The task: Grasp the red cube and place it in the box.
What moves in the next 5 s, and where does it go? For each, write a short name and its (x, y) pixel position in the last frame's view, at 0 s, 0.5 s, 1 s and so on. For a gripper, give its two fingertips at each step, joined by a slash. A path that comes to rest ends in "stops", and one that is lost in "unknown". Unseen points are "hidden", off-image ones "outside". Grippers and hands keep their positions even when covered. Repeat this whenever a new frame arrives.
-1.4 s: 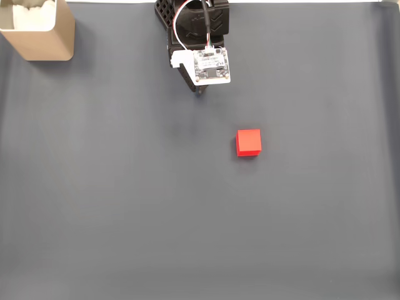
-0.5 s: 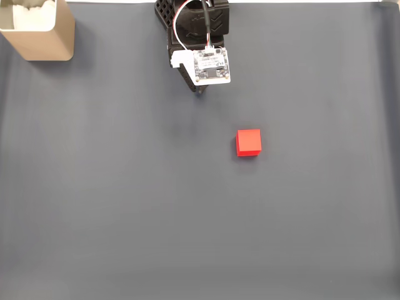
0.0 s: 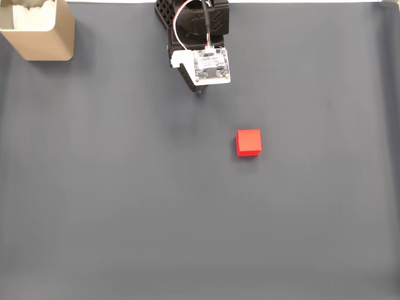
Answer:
black robot gripper: (194, 91)/(200, 93) (195, 91)/(200, 93) (195, 92)/(201, 94) (197, 97)/(203, 98) (201, 105)/(208, 106) (204, 113)/(212, 114) (223, 107)/(233, 108) (242, 101)/(253, 101) (252, 101)/(275, 99) (249, 116)/(301, 106) (247, 131)/(306, 123)

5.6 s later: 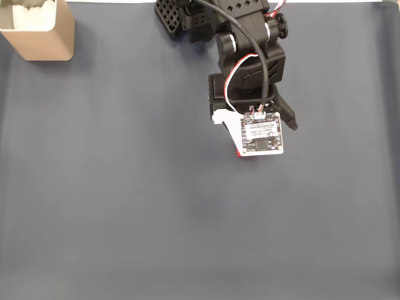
red cube: (249, 142) hidden hidden hidden hidden hidden hidden (252, 143) hidden hidden (156, 144)
black robot gripper: (236, 136)/(295, 129) (236, 140)/(294, 134) (236, 144)/(294, 139) (237, 146)/(293, 141) (238, 145)/(294, 139) (239, 145)/(288, 140) (239, 146)/(278, 142) (240, 146)/(268, 144) (228, 143)/(252, 143) (207, 138)/(233, 139) (162, 140)/(192, 149)

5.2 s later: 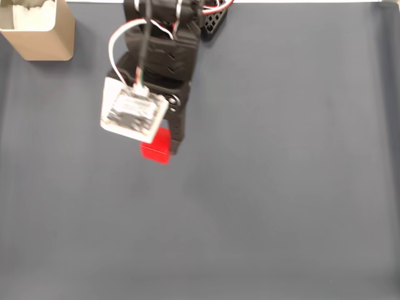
red cube: (156, 144) (99, 127) (64, 93) (38, 66) (17, 36) (14, 11) (17, 2) (21, 1) (21, 1) (32, 15) (44, 29)
black robot gripper: (141, 142)/(173, 154) (84, 115)/(112, 138) (54, 77)/(72, 106) (30, 50)/(40, 79) (11, 20)/(14, 48) (8, 2)/(9, 19) (12, 0)/(12, 7) (16, 0)/(15, 3) (17, 0)/(15, 2) (17, 0)/(18, 16) (17, 0)/(23, 32)

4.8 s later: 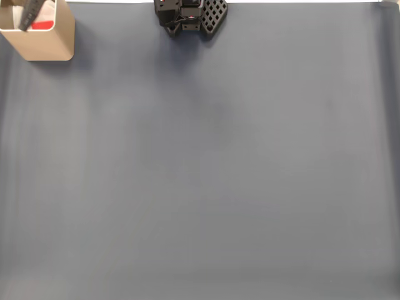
black robot gripper: (17, 0)/(22, 30) (17, 0)/(26, 35) (17, 0)/(28, 37) (17, 0)/(24, 29) outside (33, 45)/(35, 52) (77, 77)/(82, 83) (144, 121)/(153, 124) (182, 123)/(190, 124) (194, 122)/(201, 123) (197, 120)/(204, 120)

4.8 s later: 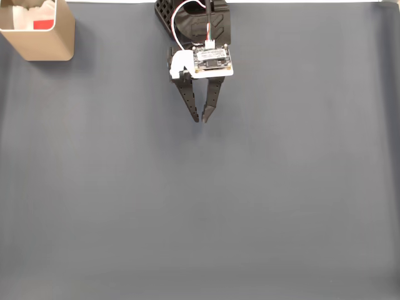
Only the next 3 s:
black robot gripper: (198, 122)/(204, 122) (196, 116)/(203, 118) (194, 102)/(200, 104) (193, 91)/(198, 93) stops

